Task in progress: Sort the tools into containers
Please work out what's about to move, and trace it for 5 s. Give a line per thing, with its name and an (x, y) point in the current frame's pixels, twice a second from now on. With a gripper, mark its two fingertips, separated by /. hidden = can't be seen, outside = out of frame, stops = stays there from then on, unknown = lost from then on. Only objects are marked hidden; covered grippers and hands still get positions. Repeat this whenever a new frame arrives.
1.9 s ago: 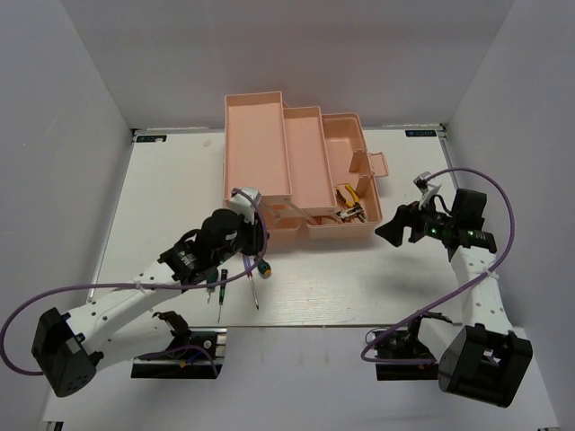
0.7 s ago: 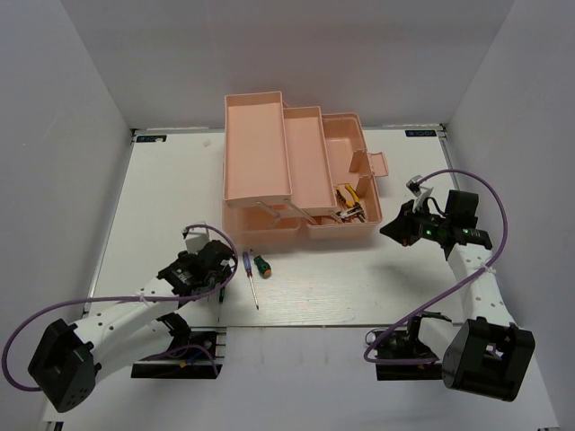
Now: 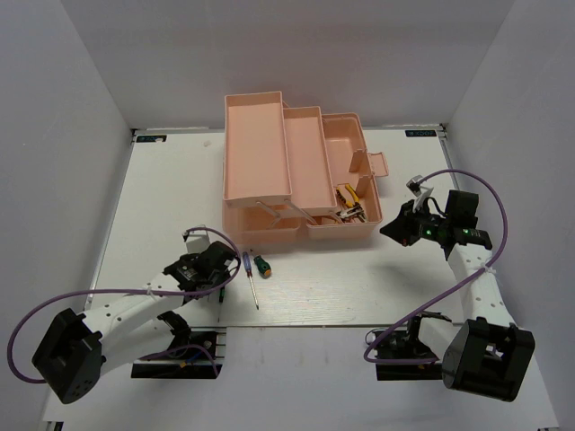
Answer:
stubby green screwdriver: (211, 284) hidden (217, 274) (231, 241) (292, 201) (320, 165) (314, 177) (314, 182) stops
thin black and green screwdriver: (222, 295) (218, 296) (236, 296) (242, 292) stops
robot's left gripper: (202, 276)/(220, 270) (202, 282)/(220, 276) (210, 279)/(218, 276) (228, 245)/(236, 244) (291, 206)/(297, 210) (316, 170)/(324, 174) (311, 151)/(330, 158) (285, 189)/(286, 191) (226, 241)/(244, 249) (220, 237)/(240, 244) (218, 237)/(239, 244)
robot's right gripper: (381, 229)/(381, 229) (381, 229)/(381, 229) (377, 231)/(384, 226) (379, 230)/(380, 229) (379, 230)/(379, 230) (374, 232)/(378, 229) (349, 236)/(353, 230) (312, 273)/(314, 262) (290, 296)/(296, 270) (275, 287)/(283, 272) (261, 282)/(273, 263)

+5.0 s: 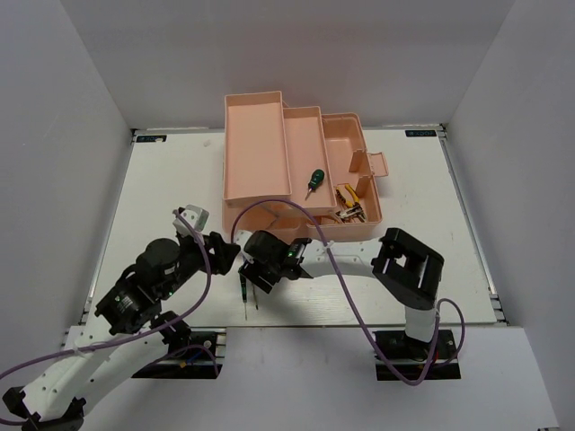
robot's left gripper: (219, 237)/(239, 244) (217, 237)/(237, 244) (222, 239)/(231, 242) (217, 249)/(231, 250) (225, 256)/(239, 257) (231, 263)/(246, 263) (232, 267)/(243, 266) (232, 270)/(245, 269) (234, 274)/(243, 274) stops
robot's right gripper: (261, 282)/(272, 264) (256, 276)/(268, 258) (267, 275)/(273, 265) (280, 281)/(283, 269) (311, 263)/(314, 251) (336, 216)/(343, 205) (314, 177)/(324, 169) (311, 185)/(326, 174) (326, 185)/(335, 180) (331, 189)/(341, 184) (330, 190)/(342, 185)

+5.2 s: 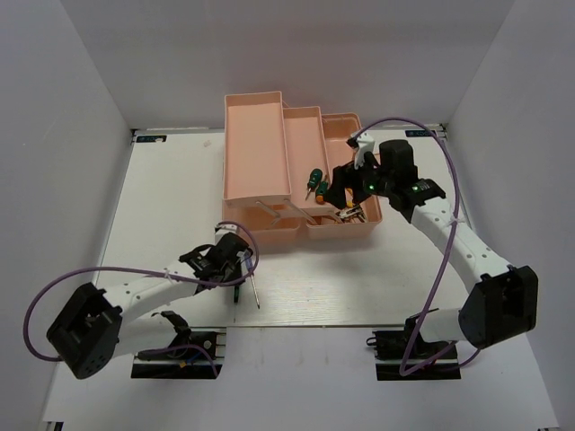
thin black and green screwdriver: (236, 295) (253, 264) (259, 178) (244, 145) (233, 156) (230, 160) stops
blue-handled screwdriver: (252, 278) (252, 278) (252, 278) (252, 278) (252, 278) (252, 278) (254, 278) (256, 282) (260, 286) (267, 250) hidden
robot's left gripper: (235, 277)/(240, 276) (261, 236)/(265, 238) (264, 154)/(269, 155) (241, 122)/(247, 122) (211, 130)/(238, 129) (152, 200)/(183, 192) (157, 221)/(186, 212) (157, 223)/(187, 214) (162, 230)/(191, 220) (168, 235)/(196, 224) (170, 236)/(198, 226)
robot's right gripper: (324, 196)/(344, 185) (320, 217)/(320, 217) (316, 241)/(316, 237) (291, 279)/(291, 270) (266, 284)/(274, 267) (248, 273)/(262, 258) (249, 274)/(256, 268) (249, 281)/(252, 278) (251, 290)/(252, 286) (260, 228)/(262, 224) (244, 154)/(247, 151)

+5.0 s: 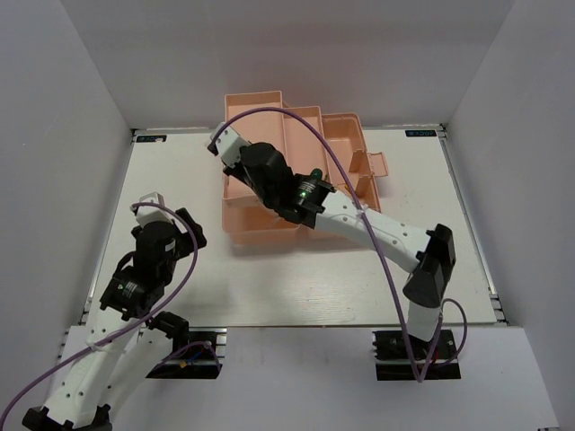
stubby green screwdriver: (314, 182) hidden hidden hidden (314, 182) (315, 183) (316, 183) (317, 182) (320, 181) (325, 181) (328, 180)
stubby green screwdriver with orange cap: hidden hidden hidden hidden (323, 190) (324, 190) (325, 190) (328, 190) (331, 189) (335, 188) (337, 188)
thin black and green screwdriver: (230, 160) (230, 160) (230, 160) (230, 160) (230, 160) (231, 162) (231, 165) (233, 165) (241, 162) (249, 159) (254, 158)
blue-handled screwdriver: hidden hidden hidden (263, 153) (263, 153) (264, 154) (265, 155) (268, 155) (276, 150) (283, 148) (288, 147)
robot's left gripper: (170, 236)/(198, 226) (176, 236)/(203, 226) (179, 235)/(206, 226) (180, 235)/(207, 226) (180, 235)/(207, 226) (197, 248)/(199, 247) (219, 262)/(220, 261) (227, 257)/(228, 256) (232, 251)/(235, 247) (238, 238)/(243, 231) (244, 233)/(248, 228)
robot's right gripper: (245, 157)/(248, 153) (249, 151)/(257, 143) (244, 168)/(253, 150) (269, 256)/(264, 241) (256, 242)/(255, 225) (256, 234)/(256, 231) (258, 234)/(258, 234) (259, 232)/(259, 232) (259, 228)/(259, 228) (261, 225)/(261, 224) (263, 223)/(263, 223)

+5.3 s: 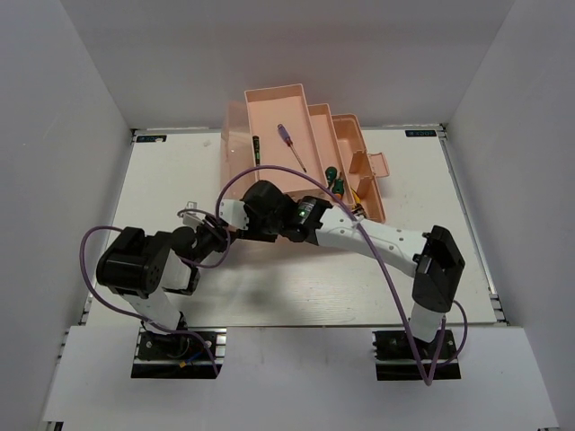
thin black and green screwdriver: (257, 158) (258, 158) hidden hidden (270, 152) (283, 151) hidden hidden hidden hidden hidden
blue-handled screwdriver: (291, 146) (292, 146) (296, 145) (301, 143) (303, 142) (316, 142) hidden hidden hidden hidden hidden
pink cantilever toolbox: (303, 168) (303, 168) (303, 166) (304, 164) (304, 163) (311, 159) (324, 154) (338, 158) (345, 164) stops
robot's left gripper: (243, 228)/(246, 224) (240, 224)/(244, 219) (238, 218)/(242, 214) (239, 209)/(243, 205) (240, 203)/(244, 199) (247, 184)/(251, 182) (269, 164)/(271, 165) (293, 180)/(293, 180) (267, 159)/(282, 164) (230, 197)/(254, 201) unknown
robot's right gripper: (258, 230)/(260, 215) (264, 234)/(266, 212) (254, 205)/(255, 200) (342, 138)/(342, 138) (397, 175)/(397, 175) (380, 194)/(380, 194) (378, 193)/(378, 193) (379, 192)/(379, 192) (394, 192)/(401, 191) (395, 206)/(422, 203) unknown

